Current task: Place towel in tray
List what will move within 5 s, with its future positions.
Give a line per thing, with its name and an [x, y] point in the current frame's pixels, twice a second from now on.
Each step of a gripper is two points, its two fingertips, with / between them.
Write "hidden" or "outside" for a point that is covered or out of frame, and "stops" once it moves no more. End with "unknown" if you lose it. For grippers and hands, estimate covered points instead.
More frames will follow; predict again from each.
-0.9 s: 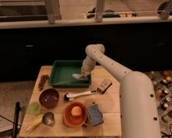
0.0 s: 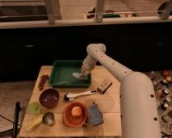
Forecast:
robot gripper: [82, 75]/[84, 76] [80, 71]/[88, 77] [78, 65]/[89, 77] [78, 61]/[90, 75] stops

